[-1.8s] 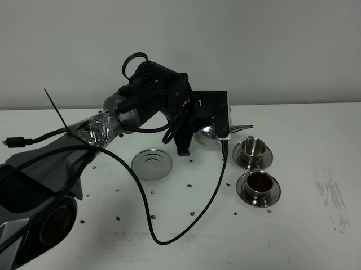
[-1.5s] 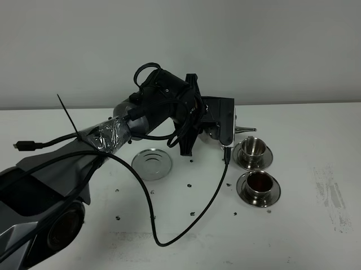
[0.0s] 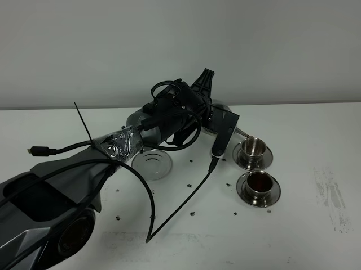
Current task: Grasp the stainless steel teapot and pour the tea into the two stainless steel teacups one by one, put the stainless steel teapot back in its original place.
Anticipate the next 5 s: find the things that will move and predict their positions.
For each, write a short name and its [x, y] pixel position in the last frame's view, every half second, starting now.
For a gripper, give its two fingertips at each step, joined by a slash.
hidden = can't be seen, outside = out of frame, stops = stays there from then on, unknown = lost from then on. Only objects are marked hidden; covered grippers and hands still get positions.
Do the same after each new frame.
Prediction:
stainless steel teapot: [215, 118] [219, 115] [220, 114] [220, 113] [220, 112] [221, 111] [221, 109] [221, 108] [221, 107] [222, 107] [221, 111]
black robot gripper: [196, 109]/[199, 113] [201, 104]/[203, 108] [202, 102]/[205, 105] [203, 100]/[206, 104] [204, 99]/[207, 103] [205, 97]/[208, 101] [206, 95]/[209, 99] [207, 94]/[210, 98] [208, 93]/[210, 97] [208, 92]/[211, 96] [206, 97]/[208, 101]

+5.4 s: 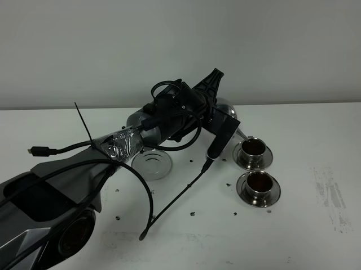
stainless steel teapot: [219, 117] [217, 121] [220, 117] [220, 116] [211, 127] [203, 144] [205, 153] [206, 161] [192, 145] [155, 143] [147, 146]
black robot gripper: [202, 104]/[205, 108] [195, 115]/[198, 119] [196, 119]/[200, 122] [194, 122]/[199, 126] [185, 134]/[190, 138] [178, 152]/[183, 156] [181, 162]/[186, 165] [184, 171]/[189, 174] [170, 156]/[175, 159] [134, 156]/[140, 159] [128, 160]/[134, 163]

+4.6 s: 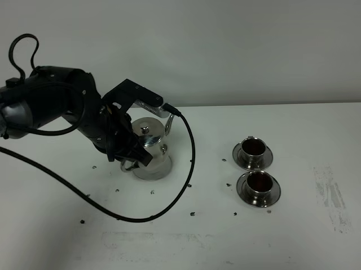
stainless steel teapot: [147, 143] [148, 147] [148, 150] [148, 151] [148, 153] stops
black robot gripper: [126, 156]/[133, 159] [129, 161]/[135, 164] [130, 164]/[137, 167] [131, 166]/[137, 168] [131, 167]/[138, 169] [131, 167]/[137, 170] [131, 167]/[137, 170] [130, 167]/[137, 170] [126, 160]/[139, 168] [112, 143]/[125, 163] [62, 132]/[61, 163]

